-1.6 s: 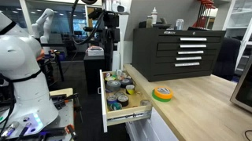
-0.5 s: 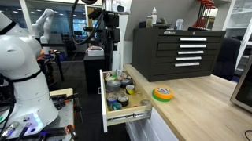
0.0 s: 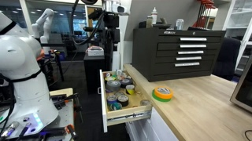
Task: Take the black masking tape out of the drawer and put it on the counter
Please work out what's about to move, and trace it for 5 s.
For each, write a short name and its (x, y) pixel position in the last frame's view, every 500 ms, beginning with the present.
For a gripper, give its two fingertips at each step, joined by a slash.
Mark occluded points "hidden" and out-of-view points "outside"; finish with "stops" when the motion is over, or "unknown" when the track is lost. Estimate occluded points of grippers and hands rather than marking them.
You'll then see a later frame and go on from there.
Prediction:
gripper: (116, 51)/(110, 49) (122, 58)/(116, 55) (127, 65)/(120, 62) (126, 68)/(120, 64) (126, 72)/(119, 68) (124, 82)/(117, 77) (125, 88)/(118, 83) (126, 89)/(118, 84) (130, 90)/(122, 86) (132, 95)/(123, 91) (133, 98)/(124, 94)

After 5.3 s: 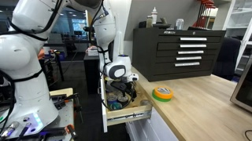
black masking tape roll: (123, 101) (123, 101) (123, 100) (123, 98) (122, 95) (119, 90) (120, 82) (127, 74) (139, 70) (149, 73) (155, 76)
gripper: (133, 101)/(125, 97) (132, 104)/(125, 100) (129, 104)/(127, 102) (127, 102)/(126, 102) (127, 99)/(126, 98) (124, 93)/(123, 92) (126, 85)/(125, 85) (134, 75)/(133, 75) (147, 71)/(146, 71) (158, 74)/(157, 74) (162, 79)/(161, 79)

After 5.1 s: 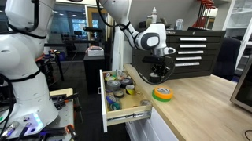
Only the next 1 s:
black masking tape roll: (155, 78) (153, 84) (154, 85)
gripper: (162, 80)/(161, 80) (160, 86)/(158, 85) (164, 83)/(156, 80)

